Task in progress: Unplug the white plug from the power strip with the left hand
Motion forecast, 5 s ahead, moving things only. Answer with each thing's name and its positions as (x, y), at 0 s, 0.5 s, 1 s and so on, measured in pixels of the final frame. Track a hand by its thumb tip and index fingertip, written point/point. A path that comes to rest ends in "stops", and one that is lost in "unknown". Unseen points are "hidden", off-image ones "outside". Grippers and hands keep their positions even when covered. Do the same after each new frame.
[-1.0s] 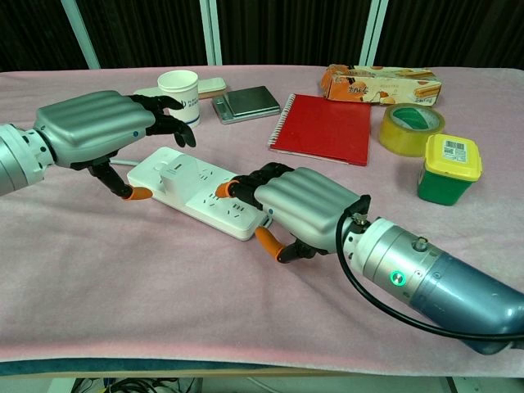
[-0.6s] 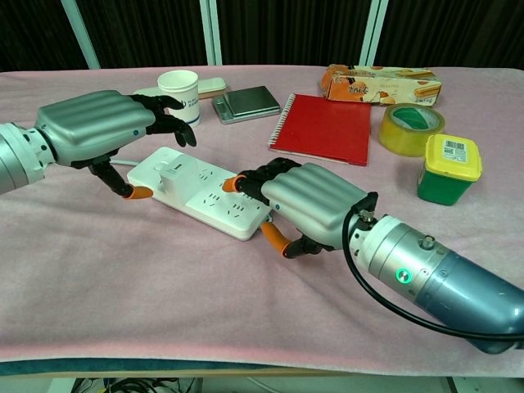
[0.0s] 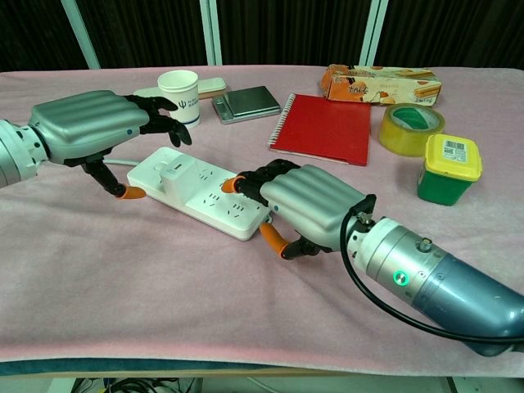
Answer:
left robot hand: (145, 194)/(177, 145) (156, 200)/(188, 151) (162, 205)/(193, 156) (168, 206)/(199, 159) (168, 205)/(201, 161) (171, 210)/(200, 172) (171, 208)/(201, 172) (173, 209)/(202, 174) (178, 208)/(203, 175) (179, 206)/(204, 178) (181, 202)/(206, 178)
right robot hand: (262, 225)/(223, 189) (258, 233)/(219, 197) (251, 233)/(212, 196) (250, 238)/(211, 204) stops

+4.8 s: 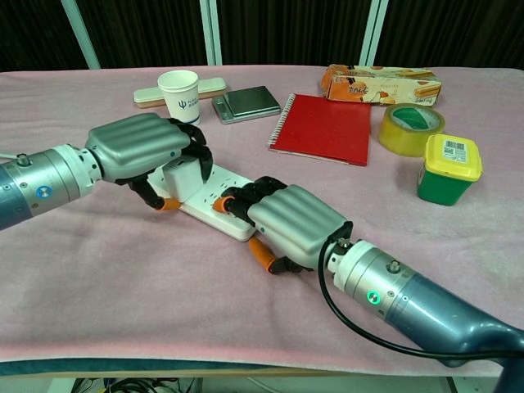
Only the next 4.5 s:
white plug adapter: (183, 178) (186, 173) (186, 167) (180, 160) (178, 140) (120, 127) (33, 157) (12, 213) (20, 236) (20, 236)
left robot hand: (180, 205)/(205, 179) (182, 199)/(208, 176) (181, 193)/(208, 171) (175, 186)/(202, 162) (175, 168)/(201, 139) (121, 159)/(148, 125) (33, 189)/(57, 155) (5, 213)/(38, 147) outside outside
right robot hand: (251, 240)/(214, 206) (253, 239)/(215, 206) (254, 239)/(215, 205) (254, 241)/(214, 208) (255, 241)/(215, 210) (275, 198)/(238, 150) (366, 153)/(333, 96) (474, 131)/(447, 67) outside outside

